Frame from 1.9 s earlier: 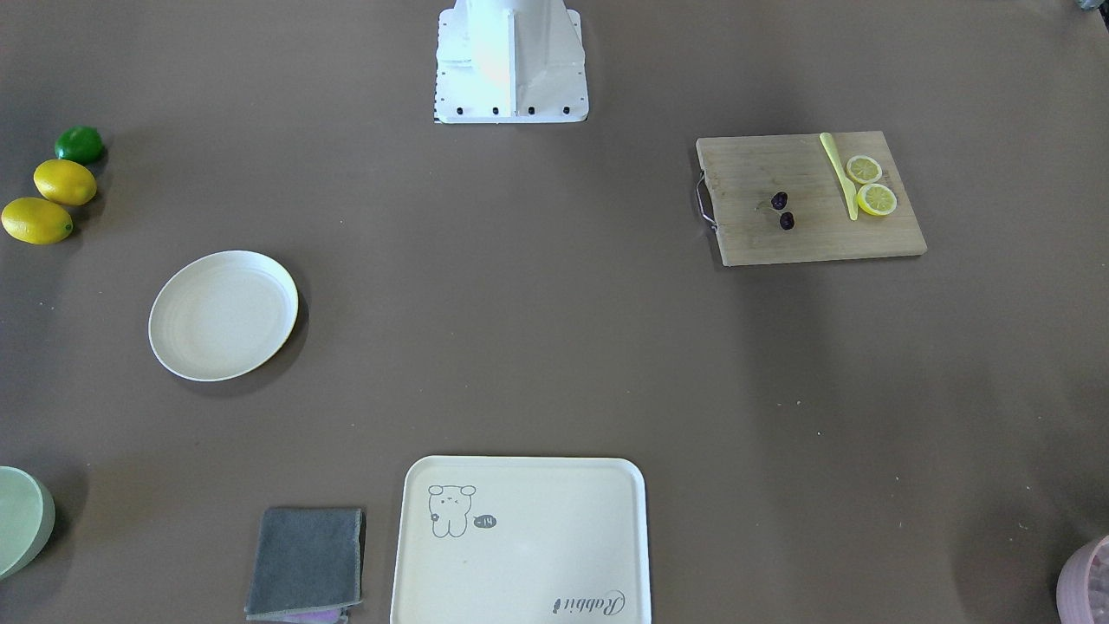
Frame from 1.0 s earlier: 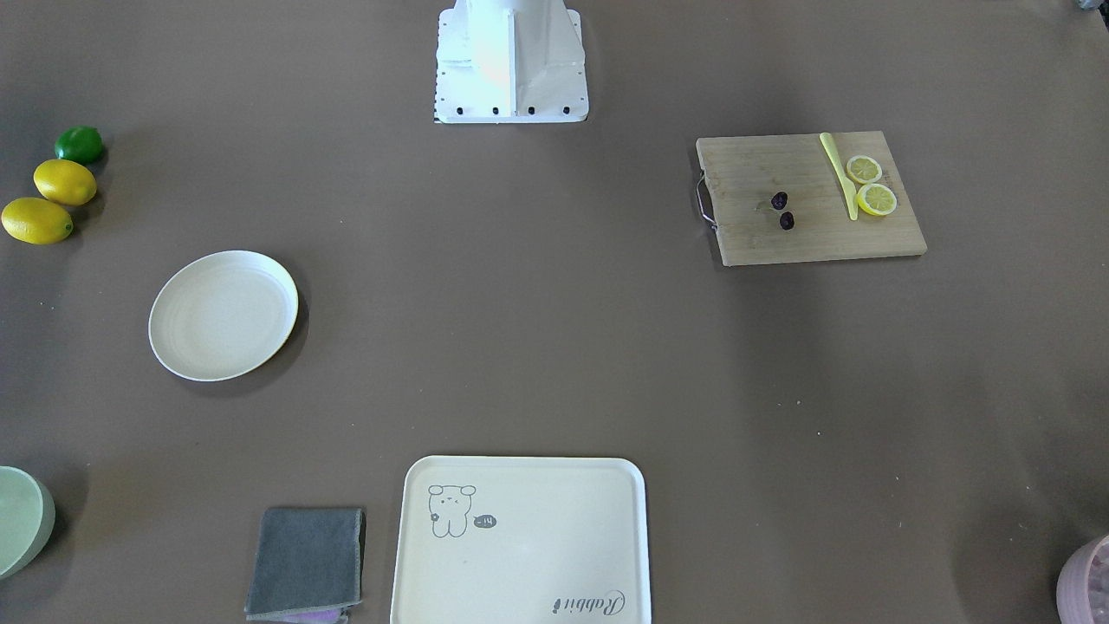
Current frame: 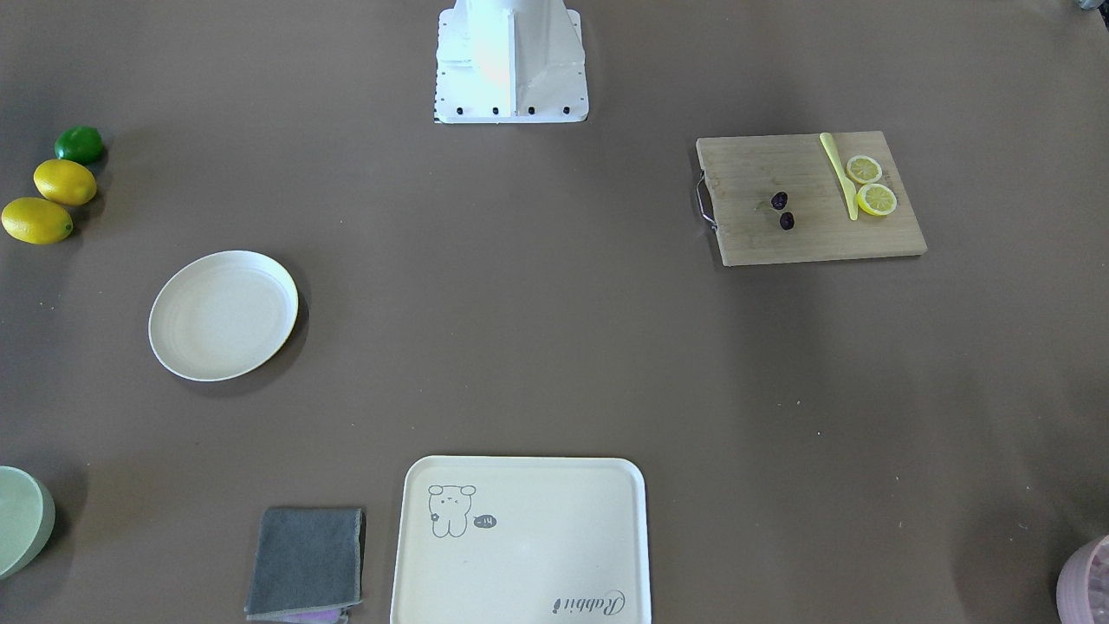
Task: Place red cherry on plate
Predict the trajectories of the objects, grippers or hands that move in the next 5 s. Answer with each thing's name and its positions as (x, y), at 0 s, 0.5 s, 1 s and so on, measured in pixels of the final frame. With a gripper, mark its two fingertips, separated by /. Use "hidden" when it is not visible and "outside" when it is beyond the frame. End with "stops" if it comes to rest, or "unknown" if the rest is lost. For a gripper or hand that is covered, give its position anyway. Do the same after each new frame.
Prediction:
robot's right gripper: outside outside outside outside outside (44, 271)/outside (120, 313)/(68, 330) (162, 311)/(114, 328) (178, 313)/(134, 329) (172, 320)/(157, 325) (178, 317)/(176, 318)

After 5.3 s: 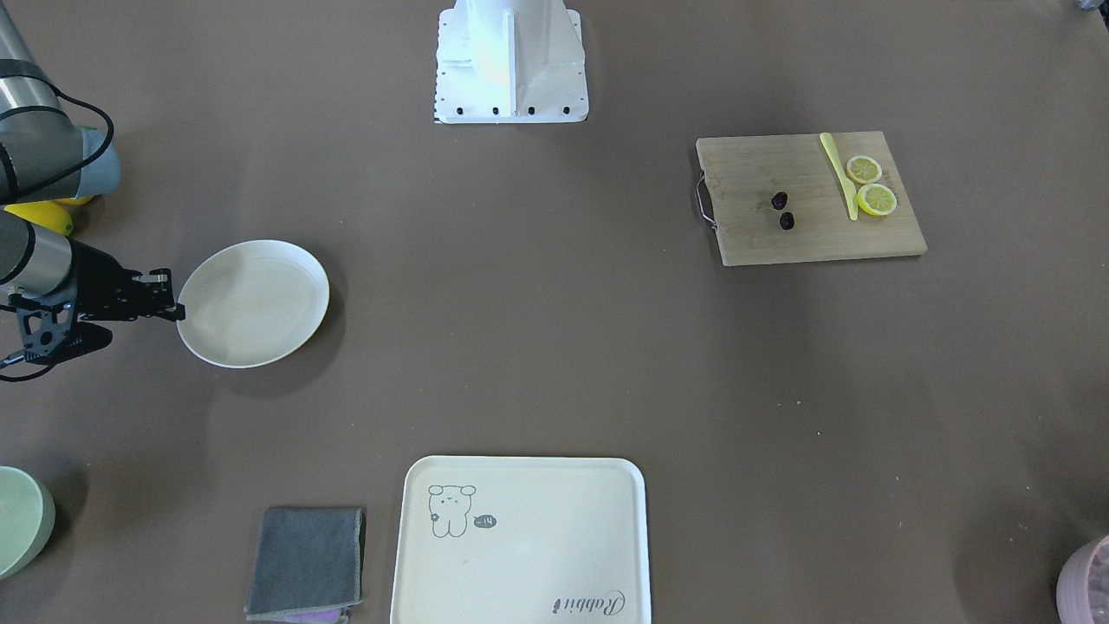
round white plate: (253, 303) (348, 287) (443, 271) (490, 264) stops
pair of dark red cherries: (782, 210) (782, 210) (782, 210) (782, 210) (776, 211) (745, 219) (714, 227) (622, 223) (566, 226) (547, 237) (529, 247)
robot's left gripper: outside (1033, 140)/(974, 136) (893, 164)/(841, 165) (824, 176)/(778, 177) (817, 179)/(785, 180) (806, 182)/(798, 182) (764, 187)/(758, 186) (634, 193)/(626, 193) (544, 200)/(536, 200) (526, 207)/(517, 208) (606, 217)/(551, 219)
robot's right gripper: (221, 306)/(218, 307) (337, 286)/(335, 286) (412, 268)/(410, 269) (430, 261)/(428, 262) (452, 255)/(424, 261) (433, 244)/(378, 258) (315, 267)/(261, 278) (237, 288)/(181, 298) (156, 304)/(96, 317) (129, 312)/(68, 326) (118, 315)/(56, 329)

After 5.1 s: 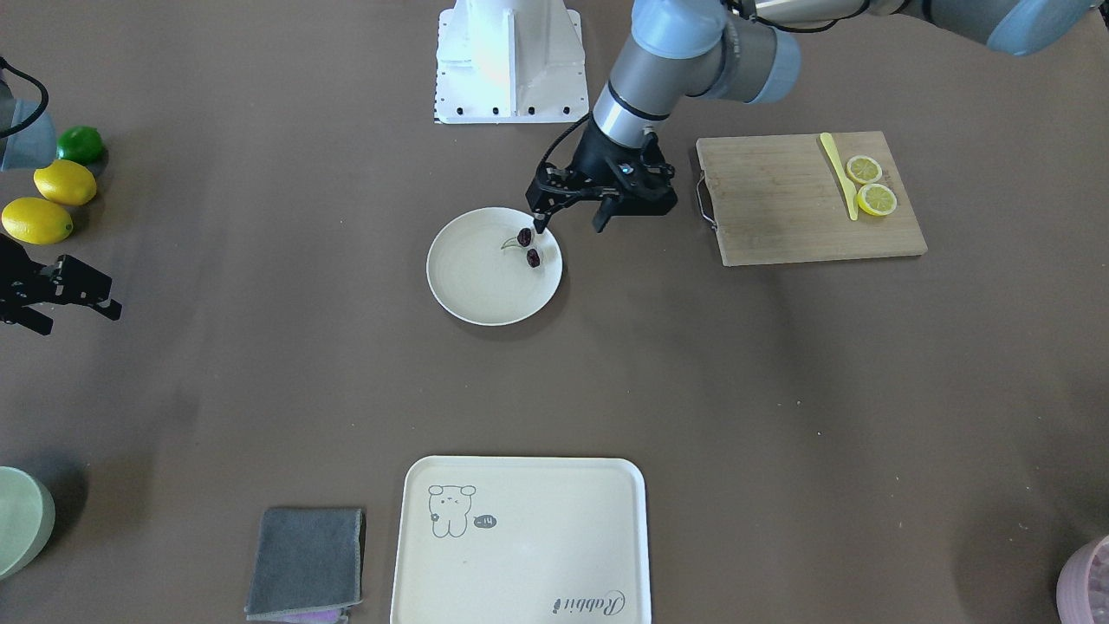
robot's left gripper: (622, 217)/(564, 219) (800, 221)/(732, 218) (1052, 208)/(974, 190) outside outside outside outside stops
robot's right gripper: (115, 316)/(54, 329) (49, 326)/outside outside outside outside outside outside outside stops

